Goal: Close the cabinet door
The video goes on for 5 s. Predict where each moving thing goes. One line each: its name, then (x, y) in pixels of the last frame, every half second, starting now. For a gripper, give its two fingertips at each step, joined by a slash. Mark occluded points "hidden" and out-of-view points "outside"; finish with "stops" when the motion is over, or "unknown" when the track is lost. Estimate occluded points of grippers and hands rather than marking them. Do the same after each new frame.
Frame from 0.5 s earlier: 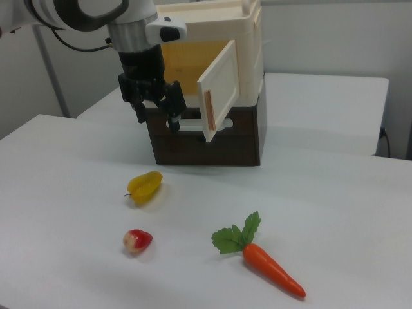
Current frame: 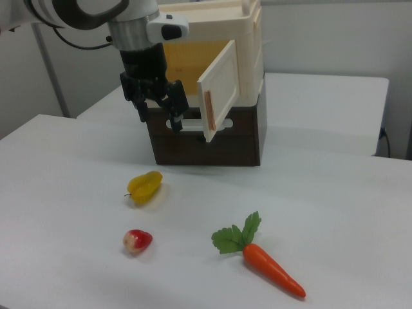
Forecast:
cream cabinet door: (219, 89) (219, 89) (219, 89) (219, 89) (219, 89) (219, 89) (213, 88) (200, 86) (195, 82) (192, 78) (192, 73)
gripper: (178, 130)/(148, 121) (176, 130)/(147, 121) (175, 133)/(153, 125) (186, 118)/(186, 118) (223, 117)/(223, 117) (254, 124)/(253, 124) (243, 119)/(243, 119) (207, 117)/(207, 117) (185, 110)/(185, 110) (161, 105)/(161, 105) (174, 89)/(174, 89)

